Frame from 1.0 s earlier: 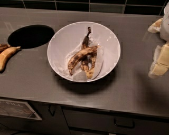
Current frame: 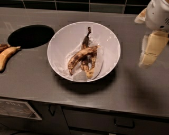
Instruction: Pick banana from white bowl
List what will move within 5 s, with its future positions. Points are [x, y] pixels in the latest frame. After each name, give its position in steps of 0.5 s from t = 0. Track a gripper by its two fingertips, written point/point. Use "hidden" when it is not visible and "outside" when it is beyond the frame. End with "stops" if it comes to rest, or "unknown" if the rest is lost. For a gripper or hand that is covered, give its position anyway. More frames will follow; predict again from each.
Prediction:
robot gripper: [136, 21]/[142, 66] [115, 17]/[126, 59] [103, 16]/[116, 55] [101, 16]/[114, 56] [96, 18]/[110, 56] [90, 25]/[102, 58] [86, 28]/[97, 57] [84, 34]/[92, 54] [83, 37]/[90, 52] [83, 39]/[90, 54] [81, 40]/[88, 55]

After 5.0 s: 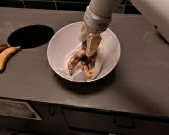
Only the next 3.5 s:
robot gripper: [81, 40]/[88, 55] [80, 42]/[88, 56] [81, 43]/[88, 57] [81, 45]/[88, 59] [82, 47]/[88, 60] [83, 48]/[87, 57] [83, 49]/[87, 56] [82, 46]/[86, 53]

